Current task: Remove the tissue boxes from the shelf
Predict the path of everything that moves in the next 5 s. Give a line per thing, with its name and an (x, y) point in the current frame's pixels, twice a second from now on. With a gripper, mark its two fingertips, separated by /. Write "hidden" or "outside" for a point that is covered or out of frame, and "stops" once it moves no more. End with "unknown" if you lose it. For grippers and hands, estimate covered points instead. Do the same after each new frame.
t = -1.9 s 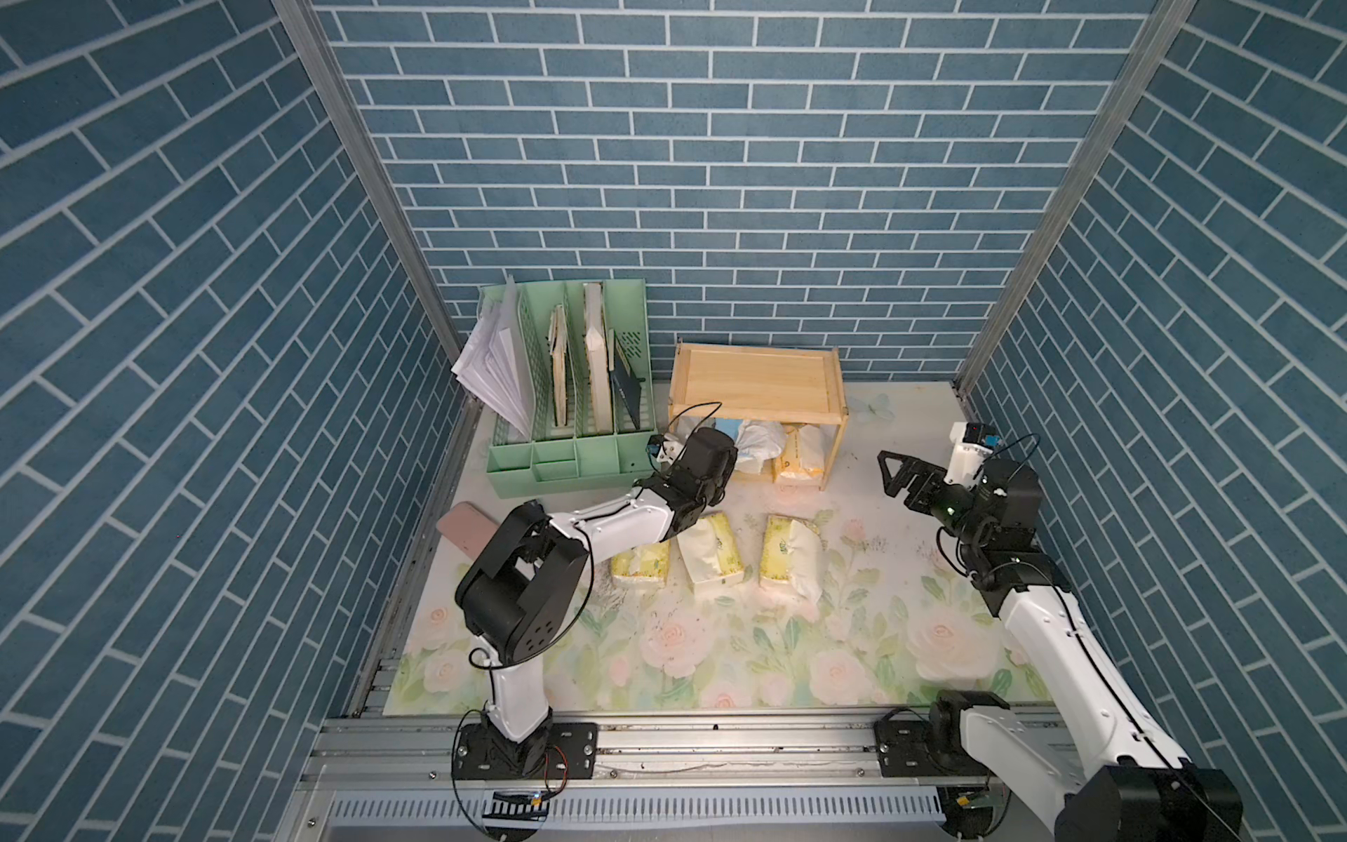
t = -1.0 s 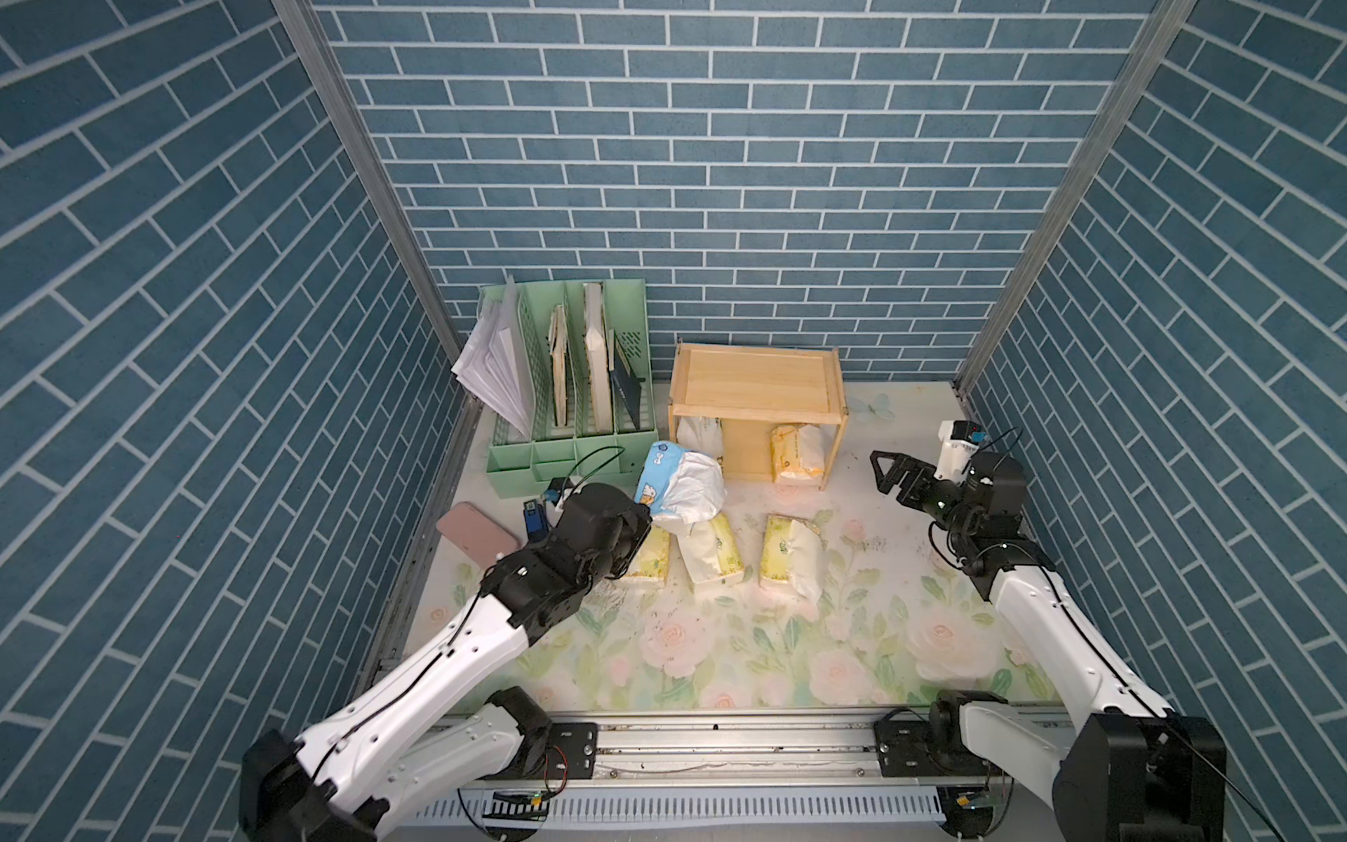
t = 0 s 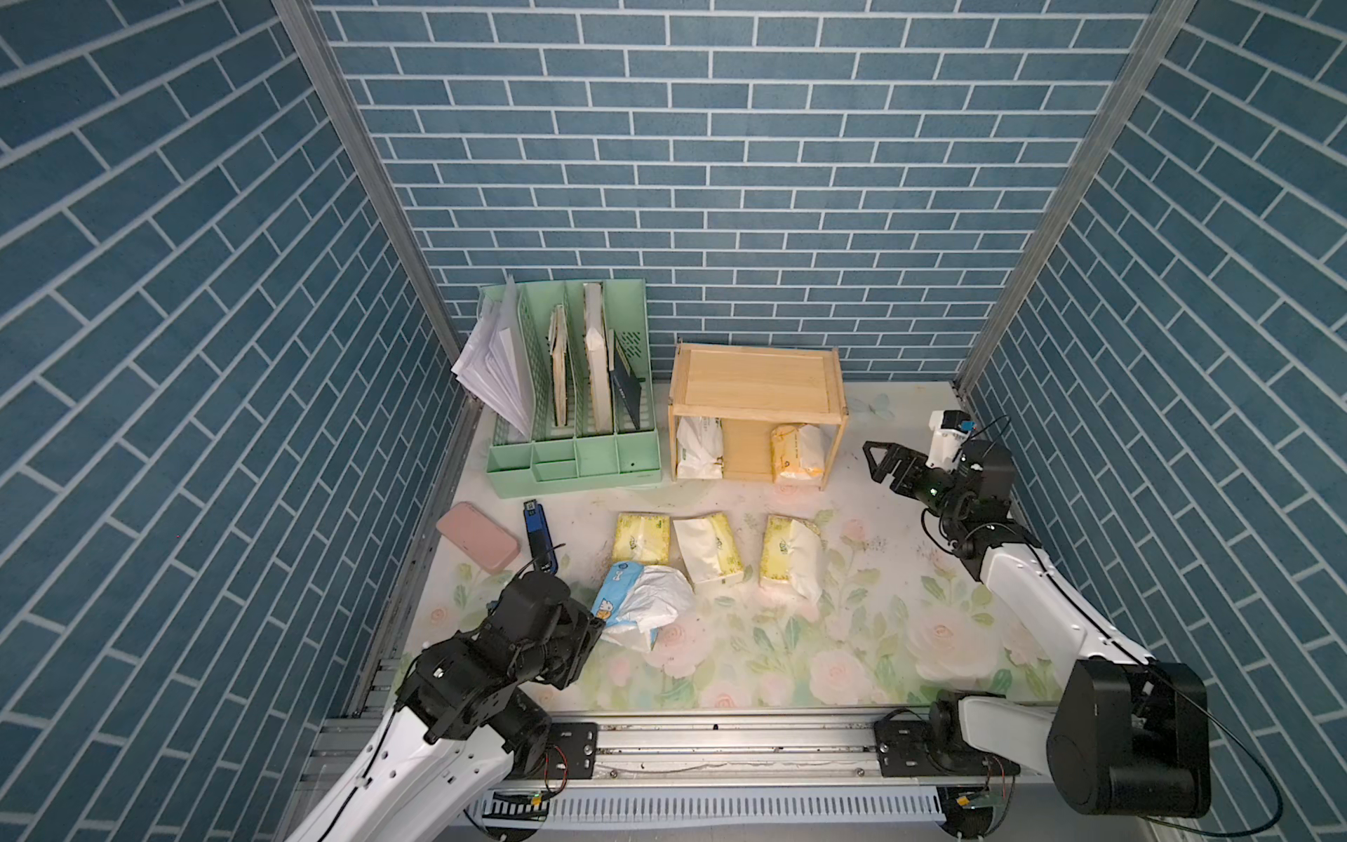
robot's left gripper: (602, 627)/(603, 624) (599, 629)/(599, 626) (589, 638)/(604, 602) (577, 575)/(616, 536) (573, 496)/(614, 460) (572, 486)/(609, 452) (574, 487)/(613, 454) (574, 495)/(613, 462) (573, 499)/(613, 466) stops
robot's right gripper: (866, 445)/(904, 458) (866, 444)/(904, 458) (865, 445)/(902, 459) (840, 450)/(875, 459) (772, 484)/(803, 490) (716, 491)/(748, 492) (703, 469)/(737, 466) (699, 455)/(732, 454) (702, 457)/(728, 456) (709, 458)/(717, 458) (718, 463)/(719, 463)

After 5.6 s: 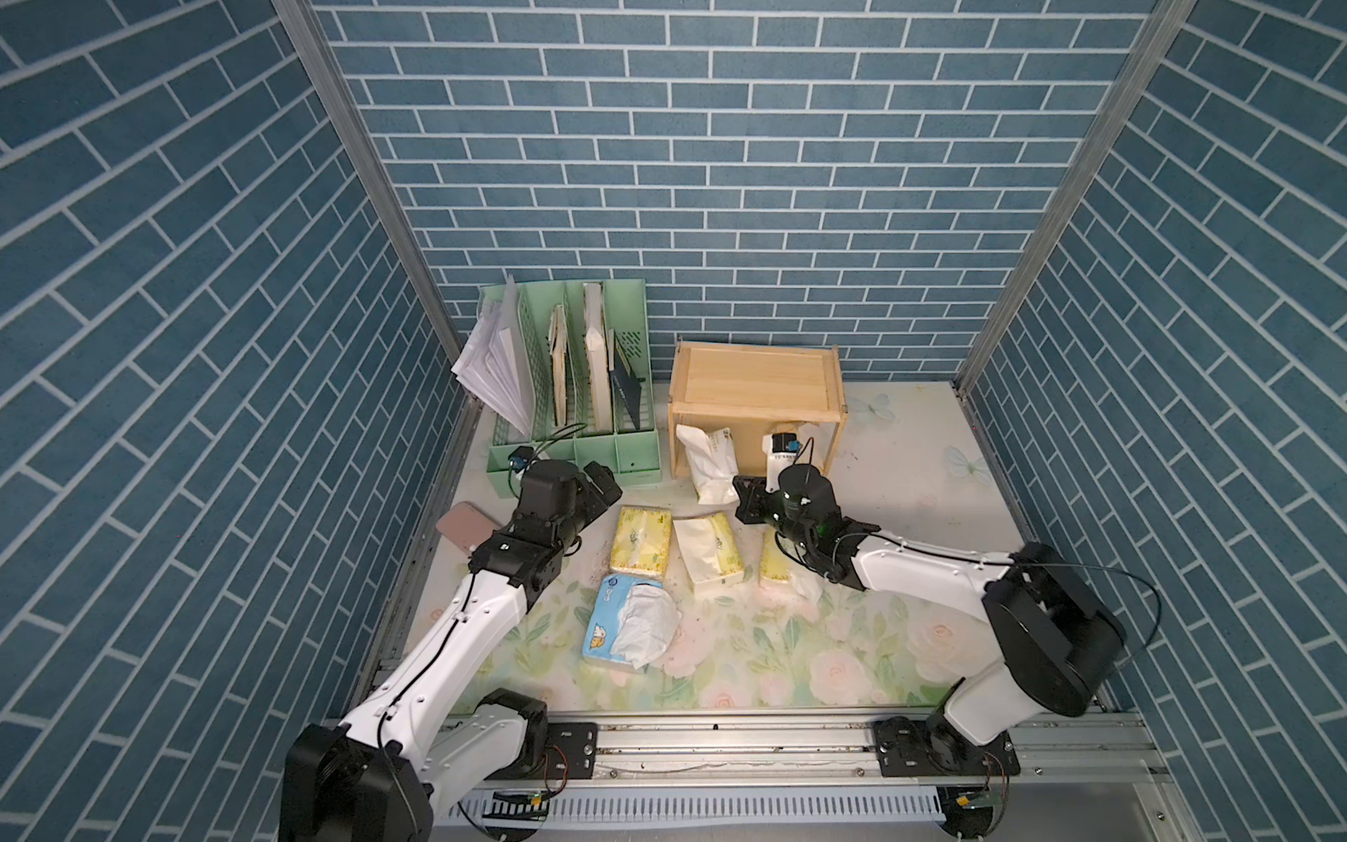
white tissue pack: (709, 463) (732, 503) (716, 604) (732, 610) (728, 617) (714, 617) stops
robot's left gripper: (569, 505)/(609, 472) (569, 490)/(611, 459) (573, 486)/(616, 457) (572, 486)/(615, 457) (572, 486)/(615, 458) (572, 488)/(616, 460) (572, 489)/(616, 461) (603, 488)/(643, 466) (697, 503)/(732, 485) (738, 502)/(766, 473) (765, 484)/(785, 458)
robot's right gripper: (734, 480)/(735, 480) (763, 522)/(764, 523) (750, 615)/(751, 615) (762, 625)/(764, 625) (757, 629)/(758, 630) (735, 645)/(750, 647) (726, 626)/(761, 625) (773, 518)/(820, 515) (814, 454)/(868, 457) (860, 449)/(914, 459) (876, 456)/(932, 468)

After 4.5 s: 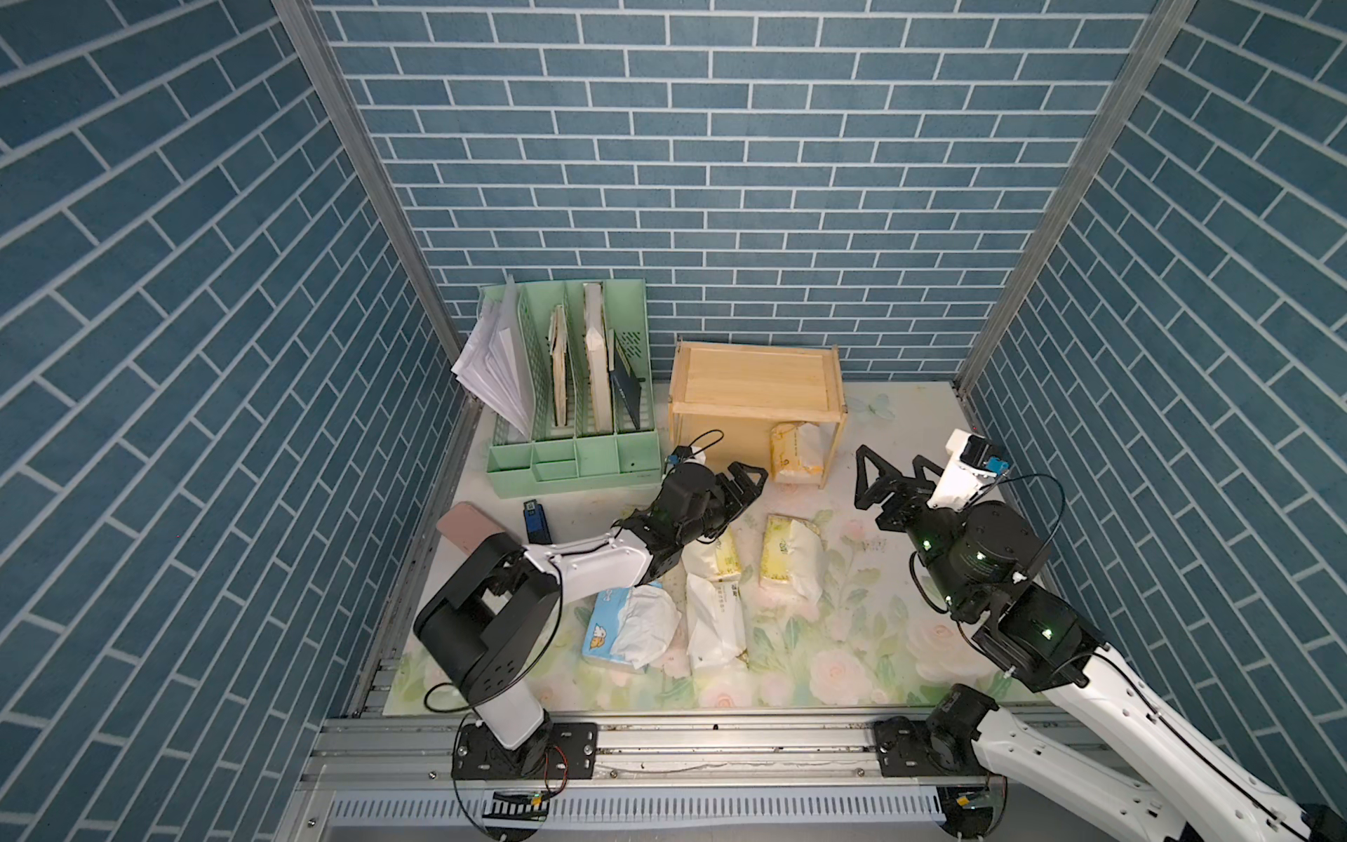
orange and white tissue pack: (798, 450) (798, 450) (798, 450) (798, 450) (798, 450) (797, 451) (792, 454) (785, 464) (787, 484) (791, 498) (789, 519)
robot's left gripper: (738, 502)/(766, 473) (765, 484)/(785, 458) (773, 485)/(790, 462) (775, 485)/(789, 466) (779, 478)/(790, 463) (780, 479)/(786, 469) (779, 474)/(780, 473) (770, 474)/(771, 473) (773, 482)/(774, 481) (774, 478)/(775, 477) (772, 498)/(773, 497)
robot's right gripper: (860, 449)/(914, 459) (876, 456)/(932, 468) (884, 459)/(941, 473) (887, 459)/(944, 473) (887, 460)/(944, 475) (885, 463)/(942, 477) (883, 465)/(940, 479) (890, 463)/(953, 478) (897, 444)/(961, 460) (923, 441)/(981, 461) (916, 453)/(972, 471)

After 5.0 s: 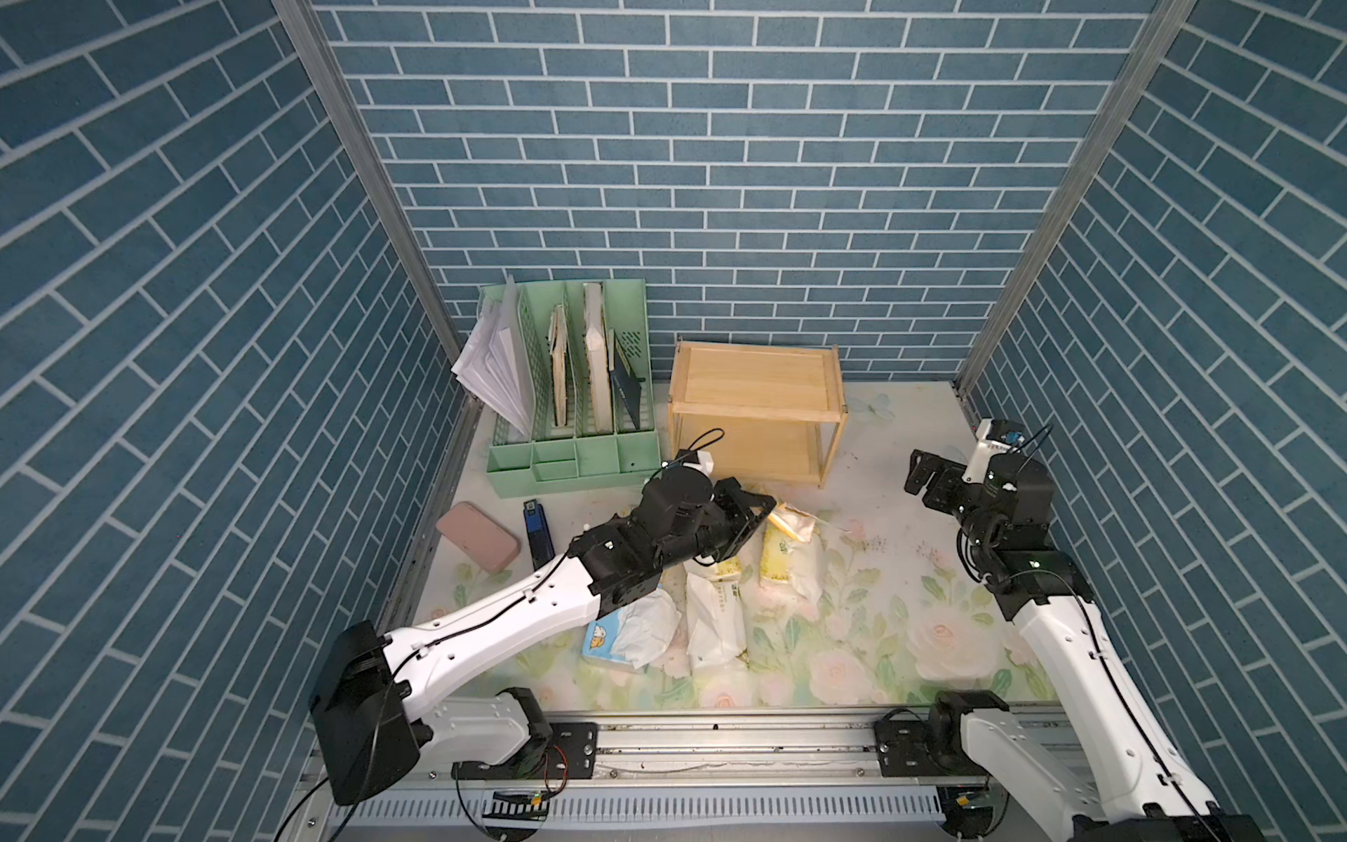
orange and white tissue pack: (789, 520) (800, 583) (798, 596) (798, 593) (802, 595) (804, 617) (796, 628) stops
robot's left gripper: (773, 503)/(774, 502) (785, 562)/(786, 561) (785, 574)/(786, 573) (787, 576)/(788, 575) (793, 572)/(794, 571) (776, 627)/(777, 625) (757, 628)/(780, 608) (749, 587)/(782, 577) (746, 577)/(775, 575) (755, 604)/(784, 605) (761, 615)/(792, 615)
robot's right gripper: (915, 453)/(971, 472) (907, 462)/(961, 480) (904, 463)/(957, 480) (899, 466)/(953, 482) (898, 466)/(952, 482) (900, 467)/(953, 483) (885, 482)/(935, 495) (855, 571)/(887, 585) (840, 622)/(863, 639) (815, 629)/(835, 642) (807, 613)/(827, 625)

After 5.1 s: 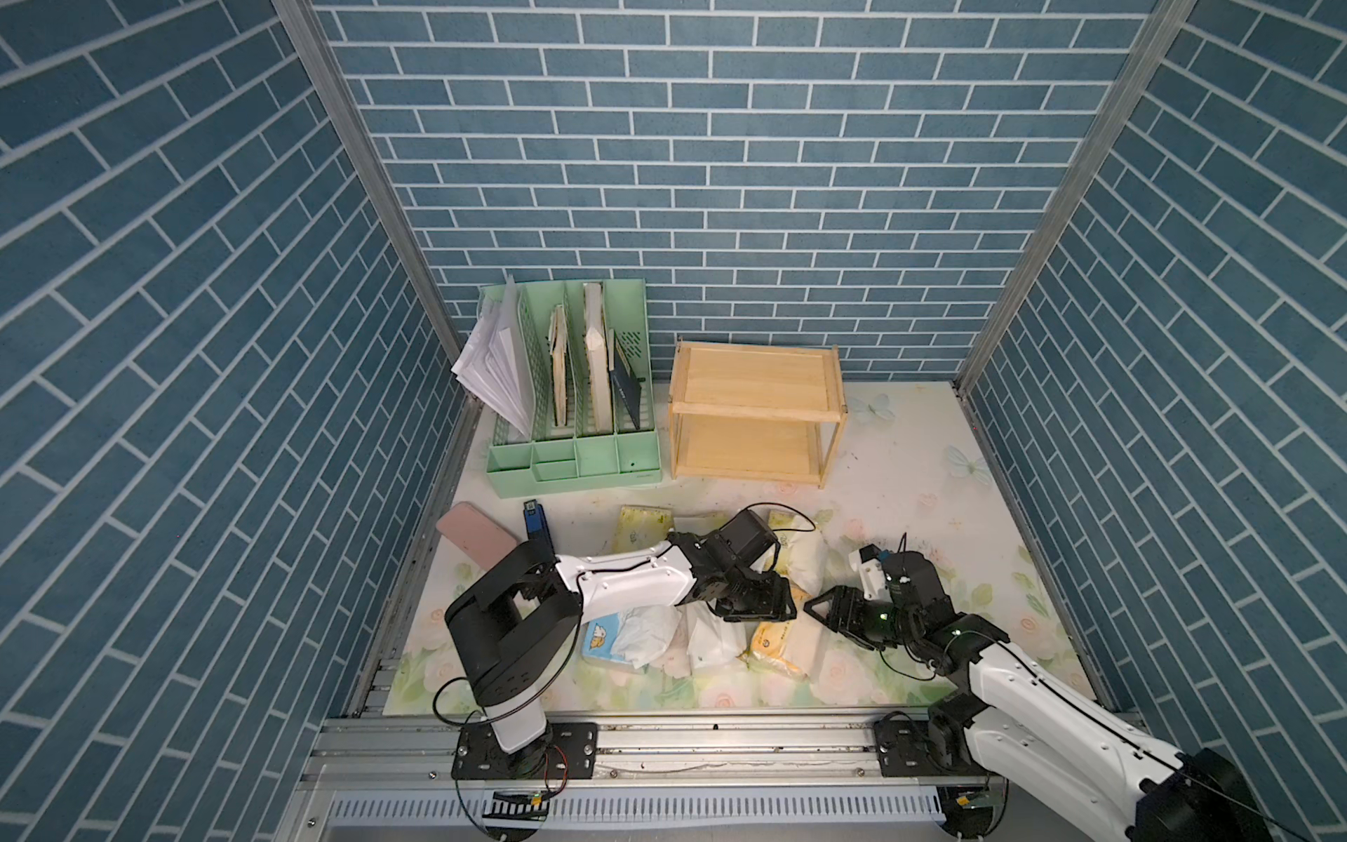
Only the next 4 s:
robot's left gripper: (764, 617)/(796, 616) (761, 618)/(795, 618) (719, 536)/(769, 532) (573, 435)/(629, 417) (465, 493)/(521, 464) (465, 517)/(522, 490) (479, 515)/(536, 497) (503, 506)/(560, 497) (504, 501)/(559, 489)
robot's right gripper: (804, 608)/(825, 620) (797, 585)/(819, 595) (824, 534)/(868, 539) (887, 463)/(945, 473) (915, 515)/(972, 531) (902, 505)/(959, 511) (892, 487)/(947, 491) stops

